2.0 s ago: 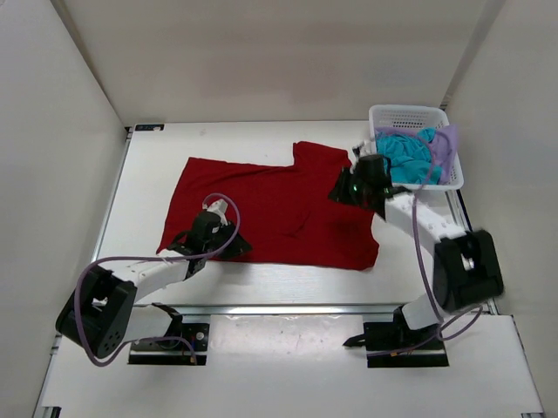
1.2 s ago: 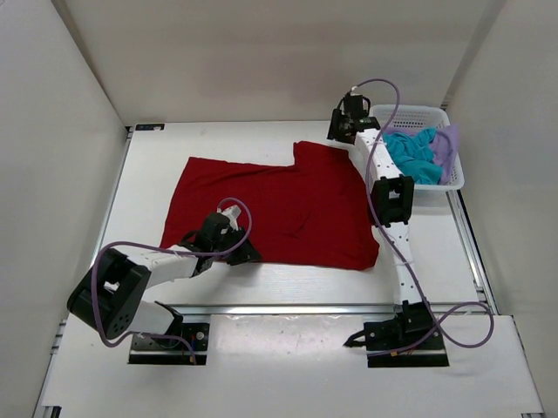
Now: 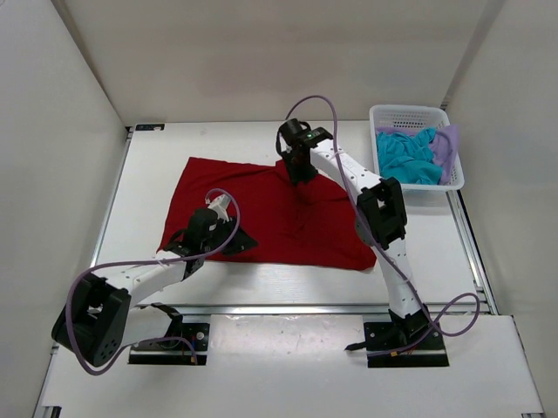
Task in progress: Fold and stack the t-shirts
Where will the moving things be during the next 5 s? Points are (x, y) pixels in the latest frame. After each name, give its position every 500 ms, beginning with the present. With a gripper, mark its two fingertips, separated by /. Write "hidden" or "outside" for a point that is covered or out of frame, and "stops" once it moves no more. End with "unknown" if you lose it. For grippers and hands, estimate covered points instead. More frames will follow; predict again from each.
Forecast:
robot's left gripper: (255, 243)/(257, 243) (251, 235)/(252, 234) (250, 235)/(252, 234) (250, 235)/(252, 235) (244, 226)/(246, 225) (208, 195)/(213, 190) (191, 164)/(197, 159) (179, 155)/(185, 150) (186, 158)/(194, 154) (192, 158)/(193, 157) (192, 160)/(192, 160)
robot's right gripper: (298, 185)/(306, 183) (309, 181)/(317, 179) (304, 183)/(312, 183) (304, 181)/(309, 181) (315, 162)/(318, 162) (351, 125)/(353, 125) (345, 140)/(346, 141) (337, 142)/(339, 142) (335, 142)/(337, 142) (334, 143)/(336, 144) (338, 146)/(340, 146)

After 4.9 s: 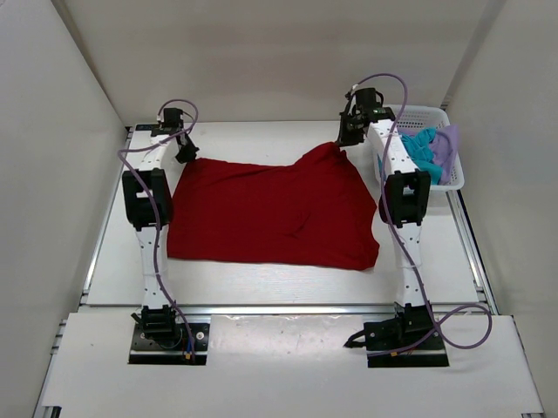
red t-shirt: (276, 212) (274, 211) (271, 220) (269, 225) (271, 227) (271, 227) (271, 227) (271, 228) (271, 230) stops
robot's left gripper: (192, 159)/(192, 159) (181, 151)/(181, 151) (174, 174)/(174, 174) (167, 175)/(167, 175) (166, 210)/(169, 203) (215, 191)/(219, 188) (244, 219)/(247, 217) (241, 216)/(244, 214) (238, 210)/(241, 208) (237, 198)/(240, 195) (234, 212)/(237, 209)
robot's right gripper: (337, 145)/(339, 145) (344, 144)/(346, 144) (347, 184)/(350, 184) (360, 199)/(363, 199) (357, 244)/(365, 245) (319, 204)/(331, 204) (316, 206)/(321, 206) (312, 221)/(314, 221) (299, 248)/(301, 248) (319, 222)/(322, 222) (321, 262)/(323, 262)

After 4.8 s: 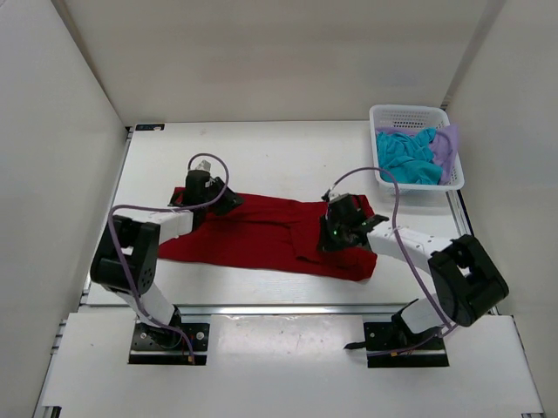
red t-shirt: (271, 233) (270, 236) (262, 210) (257, 190) (257, 190) (257, 190) (258, 190) (277, 198) (293, 206) (293, 206) (294, 211)
robot's left gripper: (240, 202)/(243, 200) (229, 214)/(231, 211) (252, 207)/(256, 205) (246, 220)/(252, 218) (241, 229)/(250, 228) (239, 226)/(248, 227) (235, 226)/(243, 226) (242, 235)/(250, 235) (228, 258)/(240, 258) (225, 262)/(236, 261) (231, 268)/(231, 268)
robot's right gripper: (318, 249)/(320, 248) (329, 257)/(333, 257) (320, 212)/(322, 212) (299, 147)/(304, 149) (302, 112)/(309, 112) (277, 221)/(286, 220) (250, 223)/(256, 224) (301, 222)/(303, 223) (315, 256)/(325, 257) (300, 283)/(306, 284) (302, 291)/(304, 291)

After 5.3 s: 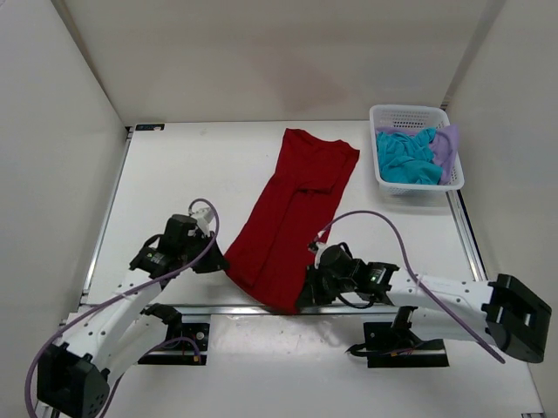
red t-shirt: (294, 219) (302, 194) (304, 189) (305, 188) (302, 190) (280, 202) (277, 203) (278, 211) (280, 228) (281, 201) (281, 192)
robot's left gripper: (228, 264)/(228, 264) (257, 206)/(257, 206) (276, 176)/(276, 176) (256, 188)/(262, 185) (260, 216)/(264, 215) (238, 242)/(250, 236) (233, 251)/(244, 247) (242, 254)/(242, 254) (233, 266)/(233, 266) (239, 180)/(239, 180) (229, 168)/(235, 163)
robot's right gripper: (295, 303)/(297, 303) (329, 225)/(331, 226) (339, 207)/(341, 208) (338, 195)/(348, 199) (313, 233)/(315, 233) (313, 246)/(317, 246) (318, 252)/(327, 253) (317, 258)/(319, 258) (317, 280)/(319, 279) (319, 176)/(320, 177) (313, 162)/(323, 165)

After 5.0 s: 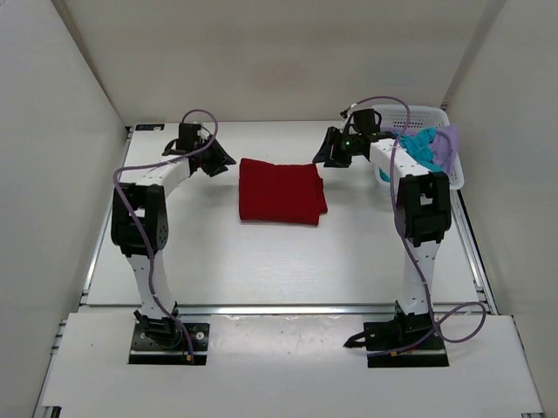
red t-shirt: (281, 192) (279, 194) (274, 203) (274, 202) (274, 202) (274, 202) (276, 187) (165, 167) (151, 151) (147, 148) (147, 148)
robot's left gripper: (229, 168)/(235, 162) (257, 211)/(260, 208) (252, 201)/(254, 199) (234, 192)/(234, 191) (227, 189)/(231, 186) (231, 218)/(241, 213) (243, 188)/(243, 188) (155, 193)/(155, 193) (152, 168)/(152, 168) (154, 191)/(155, 184) (263, 177)/(263, 177)
robot's right gripper: (313, 162)/(323, 165) (302, 218)/(304, 218) (302, 215)/(304, 215) (300, 207)/(302, 207) (290, 205)/(303, 206) (302, 250)/(319, 248) (313, 251)/(326, 249) (306, 252)/(316, 251) (306, 255)/(316, 254) (307, 235)/(316, 235) (354, 170)/(361, 172)

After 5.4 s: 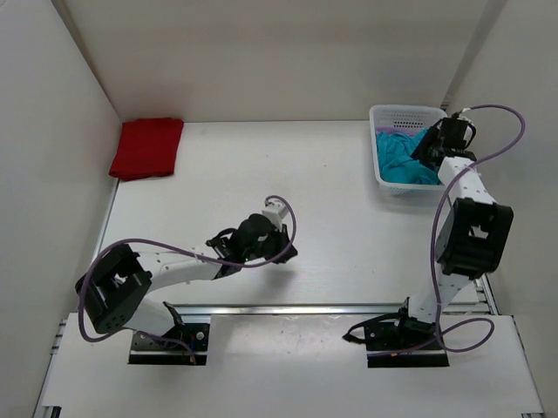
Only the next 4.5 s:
teal t-shirt: (407, 158) (407, 158) (406, 158) (354, 126) (290, 207) (290, 218) (290, 218) (291, 211) (244, 204) (251, 220)
robot's left gripper: (296, 251)/(296, 251) (295, 258)/(295, 258) (292, 253)/(292, 253) (261, 235)/(261, 235) (226, 219)/(229, 217) (239, 237)/(243, 235) (250, 246)/(253, 246) (248, 219)/(248, 219) (200, 159)/(200, 159) (202, 176)/(202, 176)
robot's right gripper: (416, 155)/(430, 163) (420, 149)/(433, 155) (419, 148)/(421, 149) (363, 51)/(366, 51) (346, 159)/(351, 162) (302, 199)/(308, 198) (298, 218)/(314, 213) (306, 195)/(309, 194) (326, 187)/(329, 186) (339, 212)/(341, 213)

